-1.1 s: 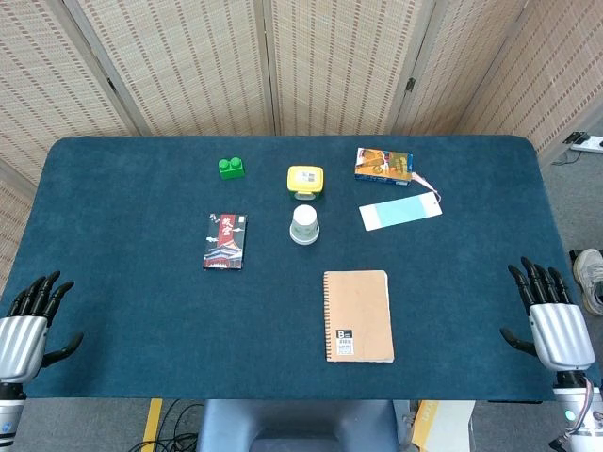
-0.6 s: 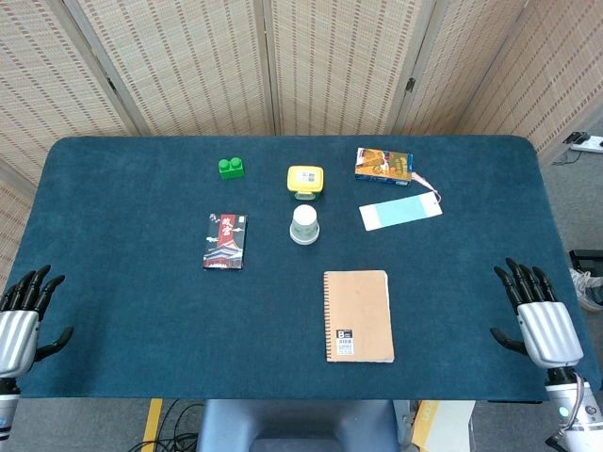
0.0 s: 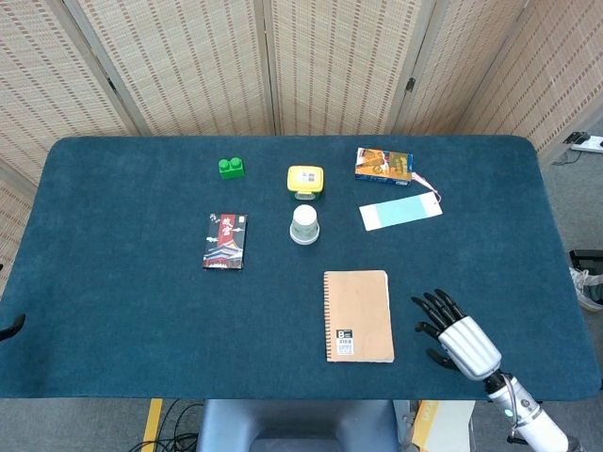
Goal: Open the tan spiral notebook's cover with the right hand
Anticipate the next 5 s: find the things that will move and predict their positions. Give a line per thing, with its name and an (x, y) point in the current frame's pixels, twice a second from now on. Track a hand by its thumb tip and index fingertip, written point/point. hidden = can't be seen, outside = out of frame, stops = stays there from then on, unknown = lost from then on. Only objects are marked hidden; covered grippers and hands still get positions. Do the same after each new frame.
tan spiral notebook: (358, 316) (358, 316) (358, 316) (358, 316) (357, 316) (356, 315) (354, 314) (352, 313) (351, 312) (349, 311) (344, 307)
right robot hand: (427, 350)/(416, 330) (406, 357)/(395, 338) (398, 354)/(387, 336) (394, 350)/(384, 334) (391, 348)/(381, 332) (389, 347)/(380, 331) (387, 346)/(377, 330) (384, 345)/(376, 332) (380, 341)/(375, 333) (372, 331)/(361, 317) (352, 320)/(336, 307)

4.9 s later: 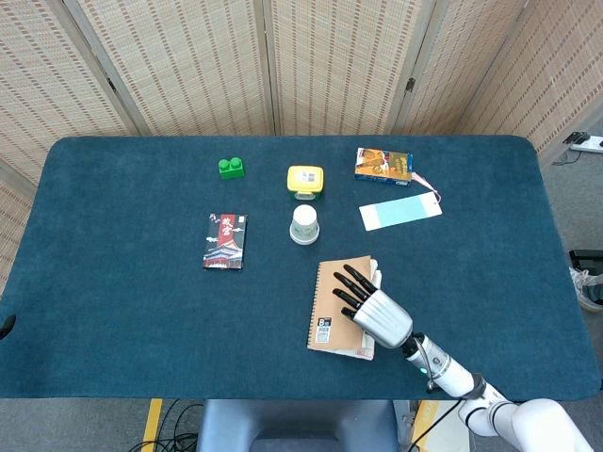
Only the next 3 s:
tan spiral notebook: (345, 308) (342, 305) (314, 304) stops
left robot hand: (14, 315)/(0, 266) (11, 315)/(0, 266) (4, 314)/(0, 265) outside (14, 318)/(0, 266) (28, 323)/(3, 269) (32, 328)/(8, 271)
right robot hand: (357, 323)/(342, 310) (330, 309)/(313, 295) (297, 295)/(260, 264) (301, 288)/(267, 250) (390, 292)/(377, 238) (509, 314)/(527, 250) (529, 314)/(554, 250)

